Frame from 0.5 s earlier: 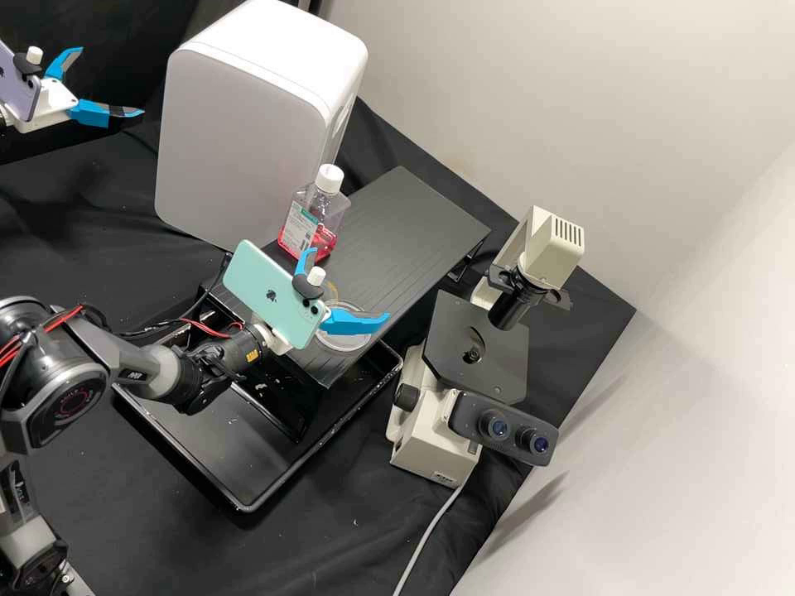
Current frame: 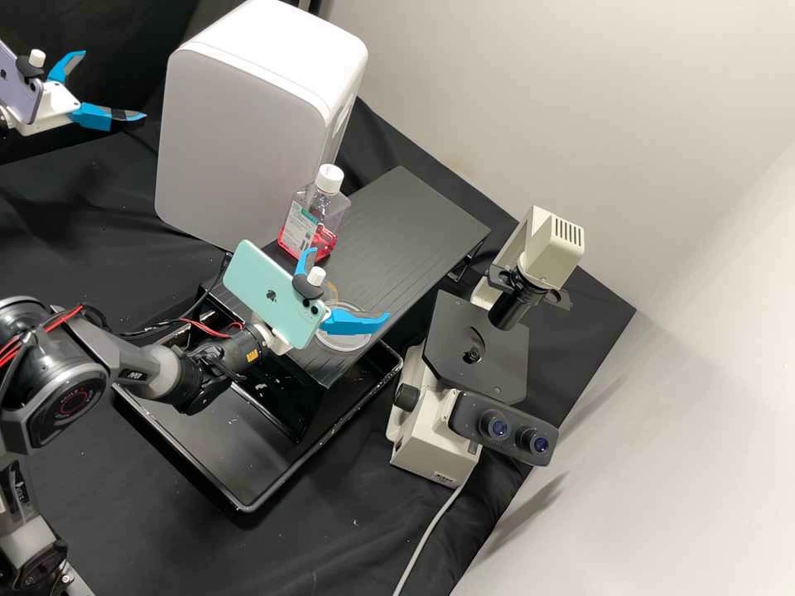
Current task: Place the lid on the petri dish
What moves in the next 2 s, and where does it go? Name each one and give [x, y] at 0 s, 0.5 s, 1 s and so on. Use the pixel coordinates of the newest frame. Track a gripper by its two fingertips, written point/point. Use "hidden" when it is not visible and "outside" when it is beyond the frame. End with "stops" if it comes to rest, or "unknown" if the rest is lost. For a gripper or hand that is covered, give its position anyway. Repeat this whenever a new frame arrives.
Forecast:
robot's left gripper: [138, 120]/[81, 61] [169, 200]/[143, 130] [164, 282]/[167, 208] [152, 331]/[173, 255] [136, 339]/[166, 265]

